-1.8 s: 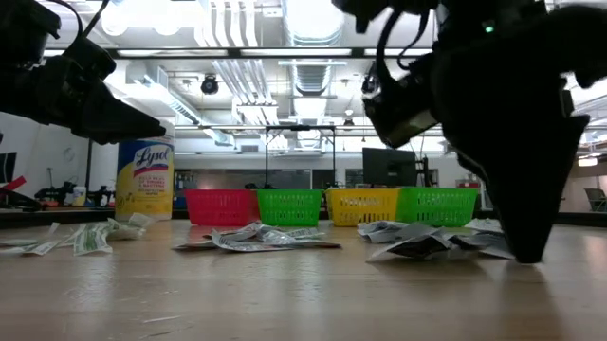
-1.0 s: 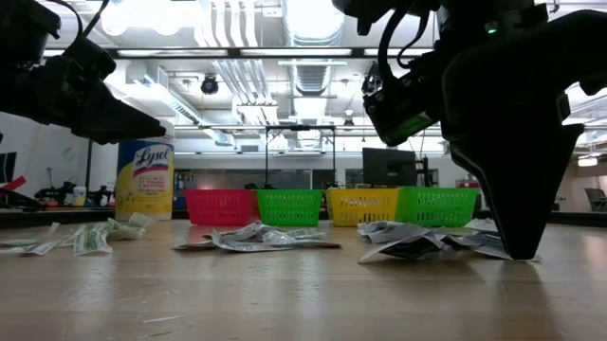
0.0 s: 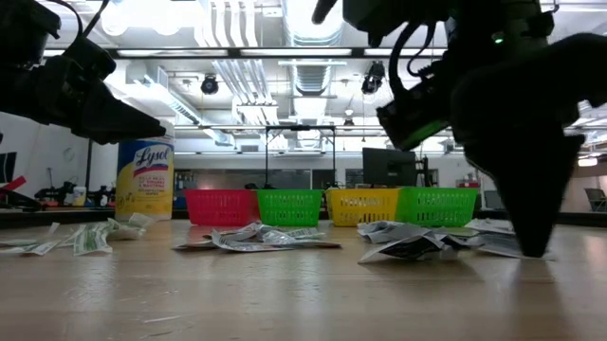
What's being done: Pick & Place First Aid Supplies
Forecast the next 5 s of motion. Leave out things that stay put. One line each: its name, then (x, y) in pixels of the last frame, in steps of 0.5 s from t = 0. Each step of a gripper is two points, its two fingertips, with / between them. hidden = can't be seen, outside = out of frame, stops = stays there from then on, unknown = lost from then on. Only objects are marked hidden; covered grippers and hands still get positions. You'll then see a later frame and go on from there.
gray first aid packet: (516, 246) (588, 251) (588, 251) (588, 251) (586, 251) (587, 254) (586, 249) (498, 98) (379, 58) (337, 92) (345, 157)
robot's right gripper: (534, 254)/(534, 254) outside outside outside (583, 232)/(575, 230) (598, 272)/(589, 265) (596, 258)/(595, 258) (496, 111)/(496, 111) (343, 26)/(343, 26) (334, 88)/(334, 88) (343, 155)/(343, 155)

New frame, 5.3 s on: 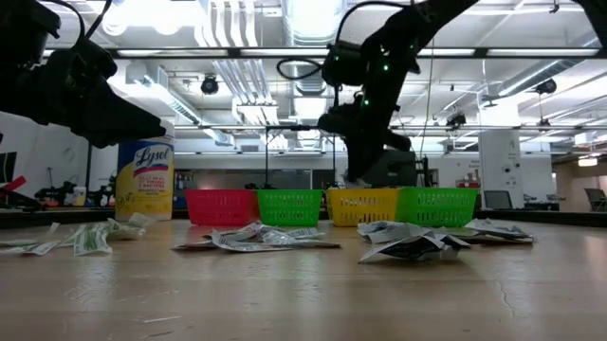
gray first aid packet: (356, 182) (358, 189) (360, 195) stops
robot's right gripper: (350, 179)/(350, 179) (354, 189)/(354, 189) (351, 185)/(361, 185) (352, 151)/(361, 155) (379, 129)/(384, 135) (405, 86)/(401, 99) (406, 86)/(401, 100) (431, 143)/(425, 156) (445, 179)/(438, 193) (444, 187)/(438, 203) (456, 205)/(450, 221)

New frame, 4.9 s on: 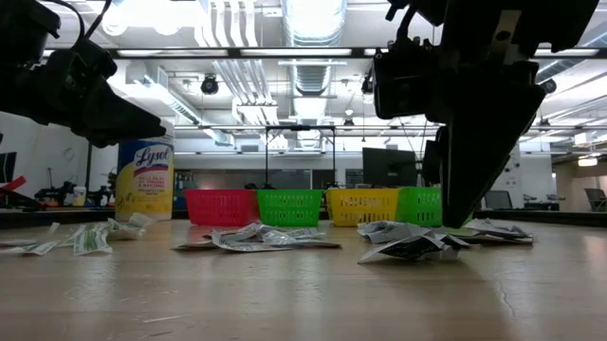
gray first aid packet: (428, 242) (428, 242) (428, 242) (428, 242) (428, 242) (428, 242) (428, 242) (433, 245) (442, 250) (452, 237) (451, 181)
creased gray and black packet: (408, 250) (408, 250) (408, 250) (408, 250) (408, 250) (408, 250) (408, 250) (411, 252) (415, 255) (424, 253) (418, 259)
robot's right gripper: (455, 205)/(450, 221) (424, 189)/(421, 204) (419, 157)/(417, 179) (420, 178)/(420, 194) (383, 185)/(389, 197) (390, 200)/(397, 207) (404, 210)/(410, 215) (403, 218)/(411, 222) (422, 253)/(428, 252) (430, 250)/(430, 249) (443, 188)/(443, 188)

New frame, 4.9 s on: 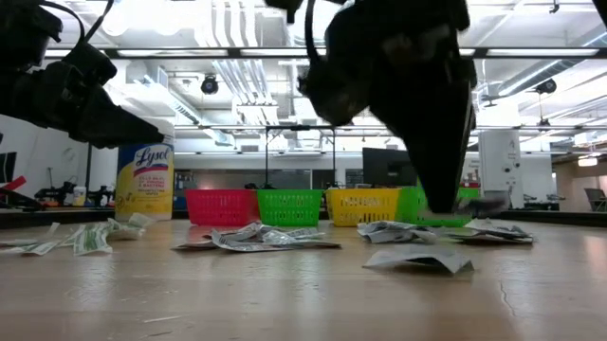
gray first aid packet: (464, 206) (398, 83) (327, 57) (322, 81) (328, 103) hidden hidden hidden hidden hidden hidden
robot's right gripper: (444, 209)/(444, 209) (388, 84)/(388, 84) (305, 33)/(305, 33) (311, 78)/(311, 78) (332, 118)/(332, 118) (339, 166)/(339, 166) (352, 188)/(352, 188) (352, 188)/(352, 188) (351, 188)/(352, 188) (352, 185)/(357, 185) (354, 143)/(359, 144)

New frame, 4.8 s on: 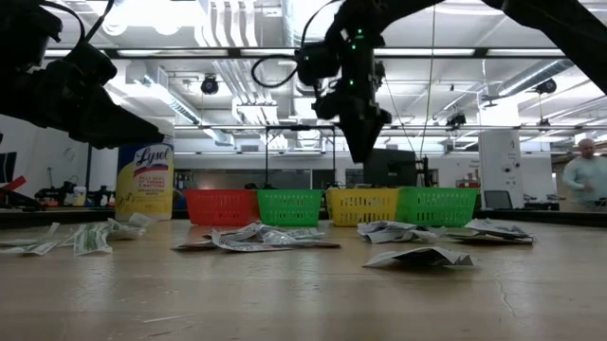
robot's right gripper: (357, 163)/(363, 163) (356, 116)/(361, 118) (383, 83)/(384, 90) (372, 57)/(381, 81) (373, 80)/(395, 112) (367, 120)/(386, 147) (385, 102)/(400, 134) (400, 161)/(419, 185) (405, 165)/(423, 183) (398, 161)/(411, 179) (381, 156)/(395, 172)

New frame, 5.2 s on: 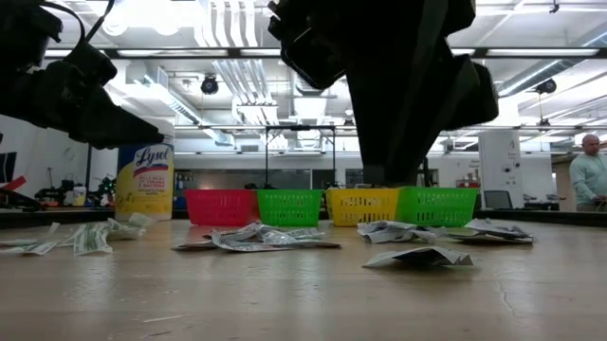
creased gray and black packet: (418, 259) (416, 259) (414, 259) (431, 258) (469, 255) (474, 255) (473, 255) (475, 253) hidden hidden hidden
robot's right gripper: (385, 157)/(400, 171) (410, 181)/(424, 189) (419, 227)/(430, 228) (434, 265)/(448, 263) (489, 273)/(499, 268) (488, 275)/(499, 268) (487, 275)/(494, 270) (494, 271)/(494, 271) (452, 171)/(452, 171) (337, 24)/(337, 24) outside

